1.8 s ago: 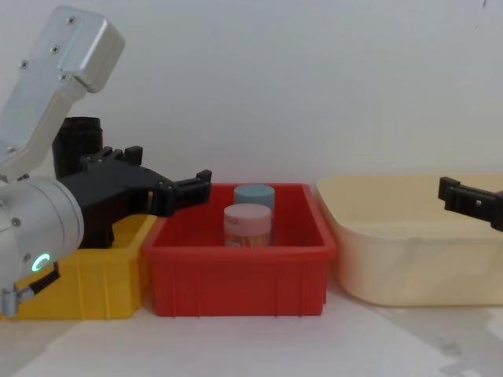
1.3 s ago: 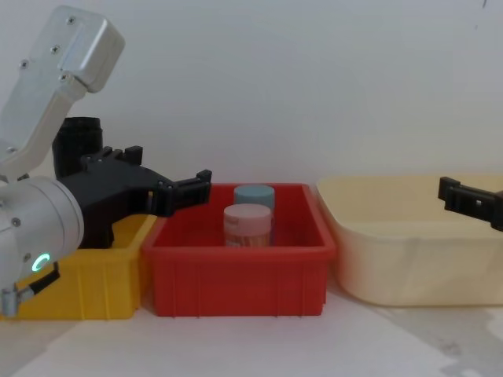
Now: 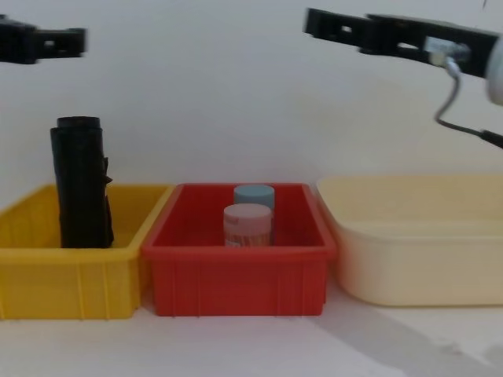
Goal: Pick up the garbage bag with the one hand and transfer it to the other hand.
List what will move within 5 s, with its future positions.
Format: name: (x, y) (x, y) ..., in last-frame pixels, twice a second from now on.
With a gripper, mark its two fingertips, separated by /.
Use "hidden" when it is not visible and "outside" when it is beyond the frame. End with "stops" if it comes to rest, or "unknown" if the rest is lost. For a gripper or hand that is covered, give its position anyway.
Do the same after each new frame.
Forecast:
left gripper: (83, 42)/(5, 27) (34, 71)/(1, 64) (44, 104)/(7, 97) (68, 136)/(19, 127) (94, 148)/(50, 139) (107, 153)/(69, 145) (110, 154)/(76, 149) (112, 155)/(79, 150) (113, 156)/(82, 152) (113, 156)/(82, 152) (110, 157)/(90, 153)
right gripper: (309, 22)/(369, 26) (215, 44)/(268, 44) (189, 81)/(239, 78) (183, 117)/(230, 111) (190, 132)/(236, 125) (198, 153)/(242, 144) (206, 175)/(247, 164) (212, 195)/(251, 181) (216, 213)/(253, 197) (216, 219)/(251, 202) (220, 223)/(245, 209)

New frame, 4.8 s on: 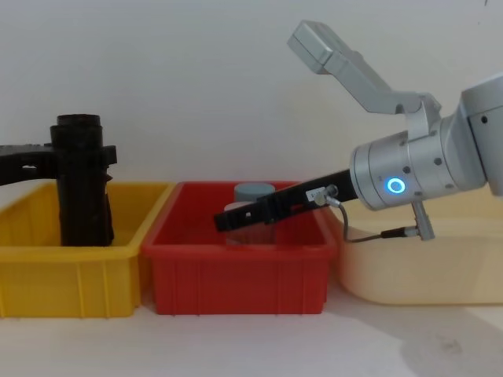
black garbage bag roll: (82, 206) (80, 205) (79, 205) (79, 205) (101, 146) (124, 87) (147, 28) (239, 25) (331, 22) (367, 44) (383, 53)
pink-lidded toothpick jar: (248, 247) (248, 247) (247, 247) (247, 247) (266, 186) (284, 125) (303, 64) (392, 63) (480, 61) (481, 195) (475, 226)
left gripper: (113, 156)/(82, 152) (106, 159)/(101, 155) (104, 163)/(101, 157) (101, 166)/(101, 160) (121, 110)/(118, 107) (140, 55)/(136, 53) (160, 0)/(154, 0) (253, 0)/(247, 0) (346, 0)/(340, 0) (384, 0)/(377, 2) (401, 2)/(394, 6)
right gripper: (217, 223)/(251, 206) (224, 222)/(235, 213) (224, 222)/(233, 214) (224, 222)/(231, 214) (245, 160)/(252, 154) (266, 98)/(272, 95) (287, 36)/(293, 35) (375, 37)/(378, 35) (463, 37)/(464, 35) (488, 57)/(475, 58) (494, 64)/(474, 66)

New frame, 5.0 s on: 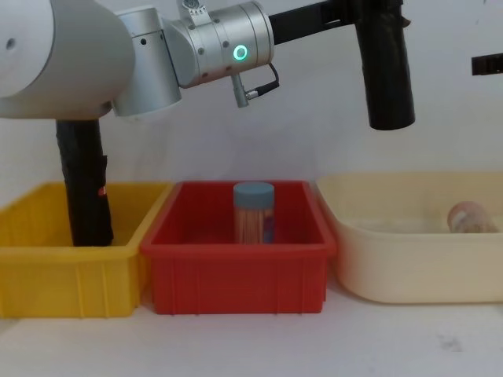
black garbage bag roll: (383, 53) (386, 55) (387, 56) (387, 56) (387, 56) (387, 56) (387, 56) (384, 58) (384, 58) (385, 57) (410, 54)
left gripper: (401, 2)/(394, 6) (404, 4)/(397, 7) (406, 5)/(398, 8) (406, 5)/(398, 8) (406, 5)/(398, 8) (406, 5)/(398, 8) (406, 5)/(398, 8) (406, 4)/(398, 7) (410, 2)/(395, 7) (416, 1)/(391, 8) (420, 0)/(388, 8)
right gripper: (494, 64)/(474, 66) (467, 51)/(454, 53) (431, 75)/(420, 76) (413, 79)/(405, 79) (396, 84)/(390, 82) (378, 88)/(374, 85) (362, 91)/(360, 87) (360, 87)/(357, 85) (362, 84)/(359, 83) (364, 83)/(361, 81) (391, 80)/(387, 79)

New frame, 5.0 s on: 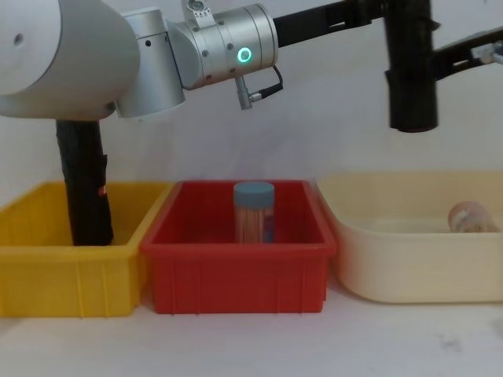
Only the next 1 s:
black garbage bag roll: (410, 54) (474, 140) (463, 204)
pink-lidded toothpick jar: (475, 226) (483, 227) (501, 228)
right gripper: (391, 80)/(387, 79) (466, 75)/(445, 79) (501, 80)/(497, 82)

